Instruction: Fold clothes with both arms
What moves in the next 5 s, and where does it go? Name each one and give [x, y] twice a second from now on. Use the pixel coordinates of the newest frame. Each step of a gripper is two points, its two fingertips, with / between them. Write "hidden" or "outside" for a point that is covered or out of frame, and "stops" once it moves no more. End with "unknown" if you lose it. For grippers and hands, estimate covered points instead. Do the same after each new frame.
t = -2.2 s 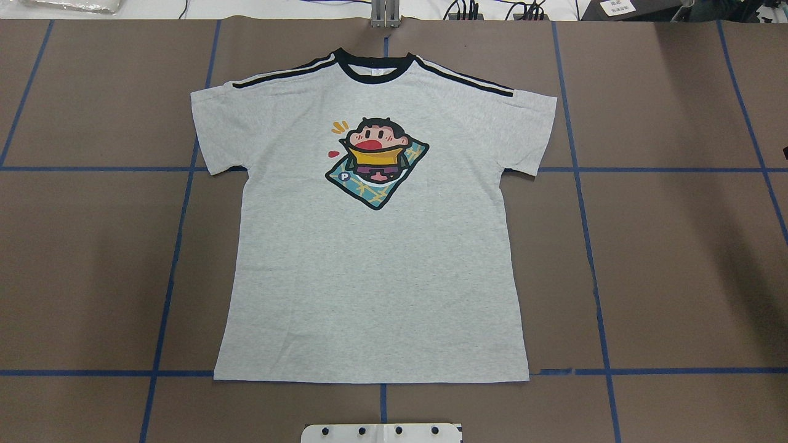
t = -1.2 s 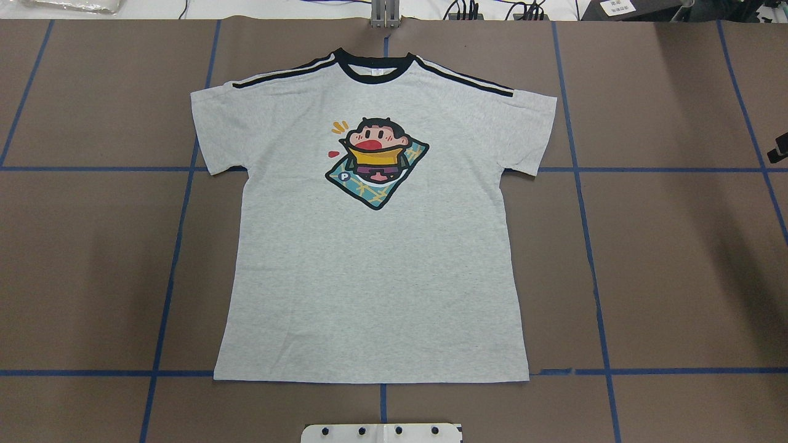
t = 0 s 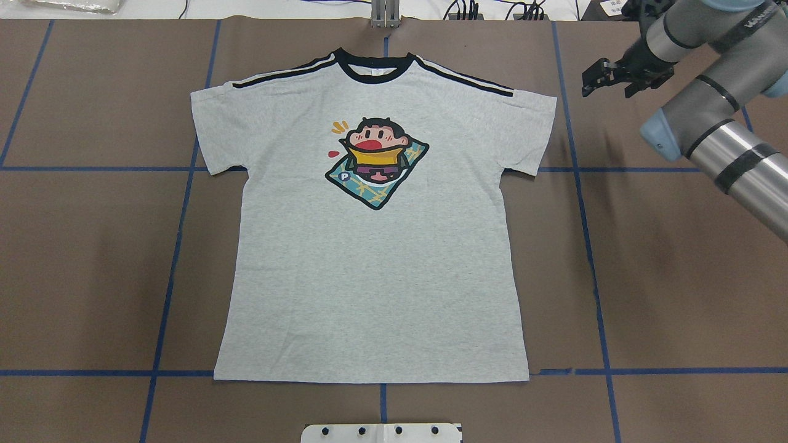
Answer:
robot's left gripper: outside outside outside outside outside outside outside outside outside outside [59, 98]/[99, 101]
robot's right gripper: [585, 95]/[624, 96] [538, 87]/[573, 94] [532, 89]/[564, 97] [537, 92]/[561, 98] [544, 93]/[544, 93] [487, 95]/[487, 95] [445, 100]/[445, 100] [447, 92]/[447, 92] [449, 84]/[450, 84] [425, 64]/[445, 74] [423, 49]/[462, 70]

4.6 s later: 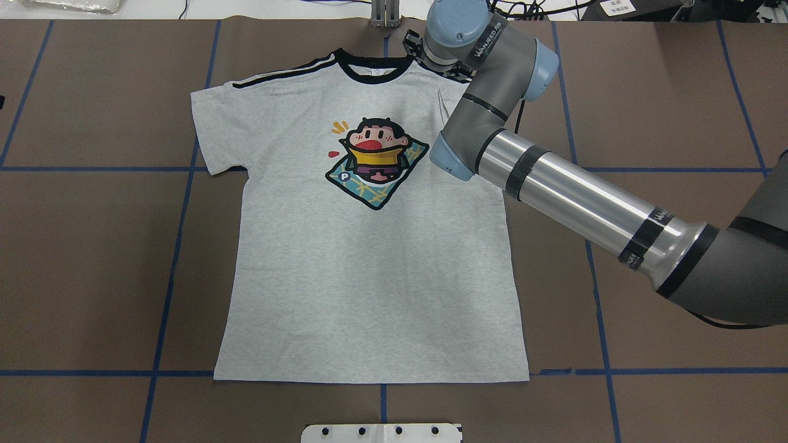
robot's left gripper: outside/[1, 103] [81, 102]/[121, 103] [146, 101]/[182, 96] [173, 96]/[203, 90] [184, 101]/[207, 97] [187, 104]/[203, 100] [189, 105]/[202, 102] [205, 99]/[205, 99] [251, 87]/[252, 87] [279, 92]/[279, 92] [288, 80]/[289, 79]
robot's right gripper: [420, 58]/[444, 70] [430, 53]/[469, 74] [477, 79]/[517, 100] [489, 87]/[529, 109] stops

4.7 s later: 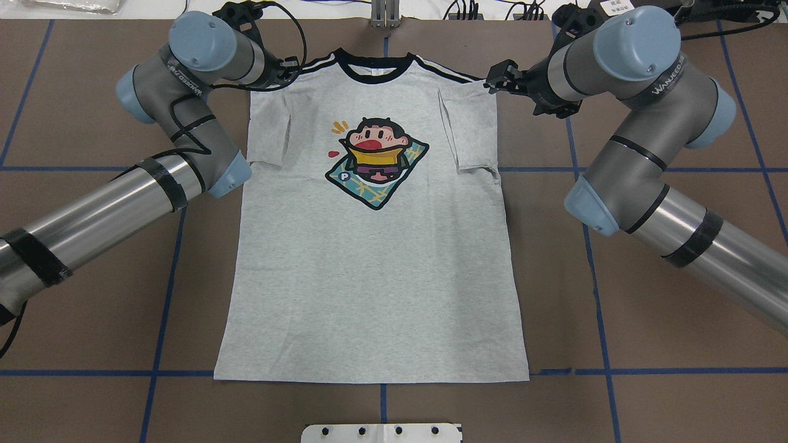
robot's left gripper: [285, 83]/[285, 83] [287, 84]/[297, 81] [284, 100]/[309, 93] [274, 135]/[301, 127] [268, 140]/[296, 132] [267, 141]/[296, 132] [265, 142]/[293, 133] [264, 150]/[292, 139] [244, 238]/[273, 223] [214, 325]/[243, 309] [207, 366]/[235, 351]
robot's right gripper: [492, 90]/[533, 109] [493, 91]/[533, 110] [479, 110]/[519, 133] [475, 247]/[519, 270] [504, 345]/[544, 372] [508, 367]/[543, 393] [516, 376]/[524, 382] [518, 377]/[519, 377] [517, 373]/[518, 373] stops

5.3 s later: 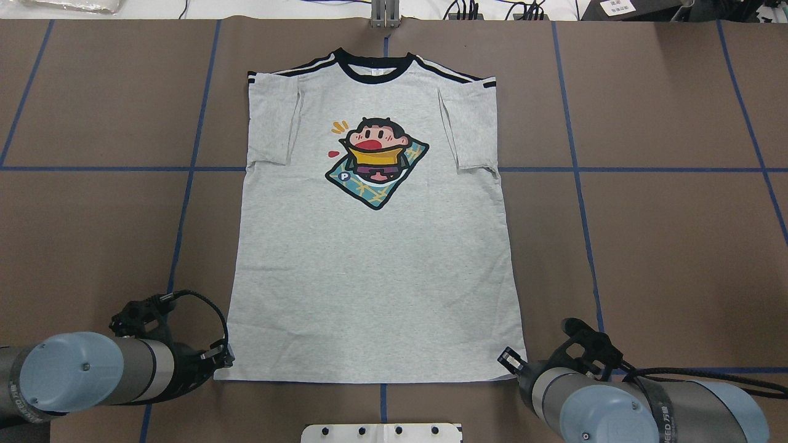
grey printed T-shirt: [374, 224] [374, 224] [374, 224] [375, 225] [377, 232] [381, 245] [383, 237] [383, 216] [383, 182] [380, 169] [378, 159]
robot's left gripper: [204, 375]/[231, 361] [207, 380]/[230, 368] [212, 381]/[226, 374] [222, 378]/[222, 378] [231, 387]/[231, 387] [235, 395]/[235, 394] [240, 376]/[240, 376] [253, 278]/[253, 278] [241, 190]/[242, 190] [240, 139]/[240, 139] [239, 112]/[240, 112]
robot's right gripper: [518, 370]/[518, 370] [518, 370]/[518, 370] [517, 370]/[517, 370] [517, 370]/[517, 370] [522, 388]/[522, 388] [540, 409]/[541, 409] [539, 376]/[539, 376] [520, 289]/[520, 289] [527, 197]/[527, 197] [516, 141]/[517, 141] [512, 110]/[512, 110]

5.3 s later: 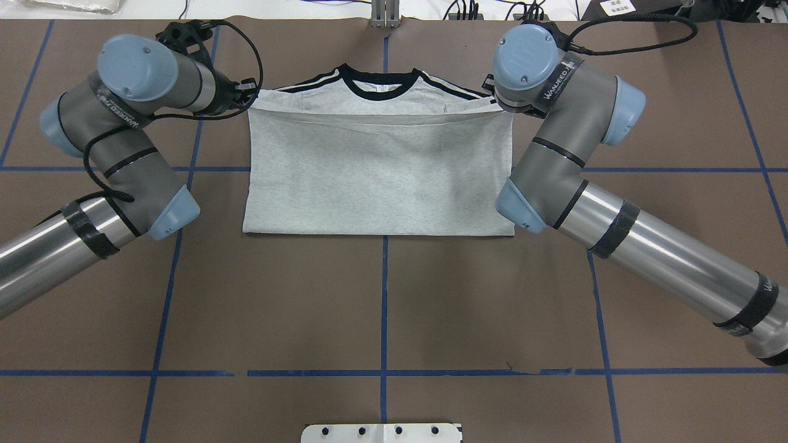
robot's left gripper: [245, 105]/[245, 105] [247, 97]/[247, 97] [243, 93]/[244, 93] [242, 92]/[243, 92] [228, 90]/[245, 85] [223, 87]/[243, 81] stops
robot's right gripper: [513, 106]/[513, 106] [507, 101]/[508, 101] [508, 98]/[508, 98] [504, 94]/[507, 95] [497, 88]/[513, 96] [496, 110]/[515, 120] [491, 168]/[512, 182] [494, 206]/[517, 223] [490, 210]/[510, 226] [489, 207]/[505, 221] [493, 212]/[494, 213]

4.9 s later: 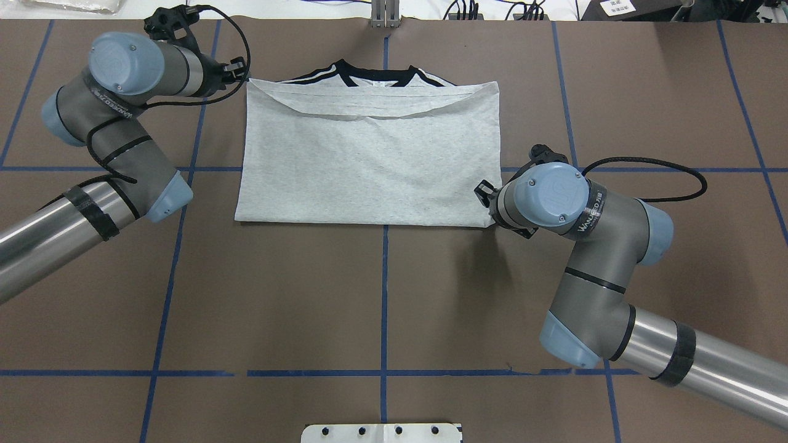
grey printed T-shirt: [372, 150] [371, 152] [401, 197] [432, 270] [452, 314] [452, 314] [452, 314] [452, 314] [453, 313] [437, 300] [405, 259]
robot's left gripper: [225, 85]/[246, 78] [227, 84]/[248, 77] [243, 90]/[266, 81] [255, 134]/[279, 122] [271, 199]/[297, 181] [277, 269]/[303, 250] [285, 305]/[311, 287] [286, 303]/[309, 287] [290, 291]/[299, 285] [280, 251]/[281, 250] [278, 156]/[279, 156]
robot's right gripper: [491, 210]/[497, 216] [495, 214]/[495, 215] [527, 295]/[528, 296] [551, 437]/[552, 438] [538, 398]/[569, 418] [491, 255]/[535, 291] [484, 229]/[525, 263] [485, 225]/[527, 258] stops

